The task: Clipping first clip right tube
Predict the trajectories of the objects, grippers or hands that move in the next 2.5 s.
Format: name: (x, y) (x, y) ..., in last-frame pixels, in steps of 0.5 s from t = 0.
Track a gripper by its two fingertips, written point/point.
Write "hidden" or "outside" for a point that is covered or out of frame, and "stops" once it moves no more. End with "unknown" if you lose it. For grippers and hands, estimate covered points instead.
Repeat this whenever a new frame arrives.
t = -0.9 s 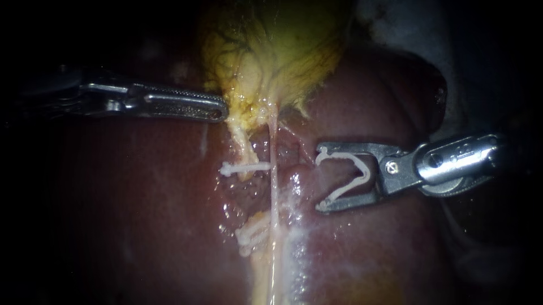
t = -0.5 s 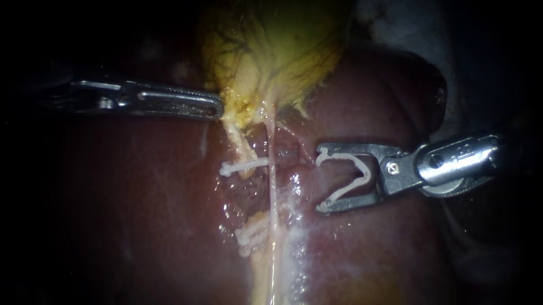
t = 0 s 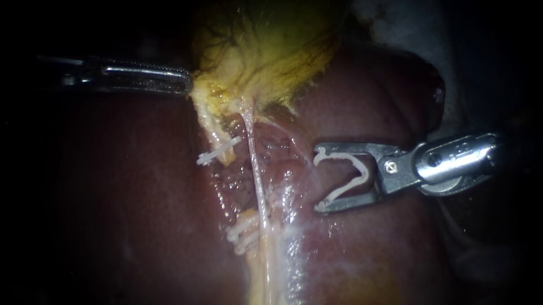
white surgical clip: (344, 178) (318, 198) (294, 202) (273, 216) (262, 232) (258, 237)
right gripper: (315, 147)/(315, 208) (290, 175)/(294, 230) (271, 184)/(274, 230) (245, 203)/(255, 247) (231, 223)/(247, 263) (227, 236)/(236, 260)

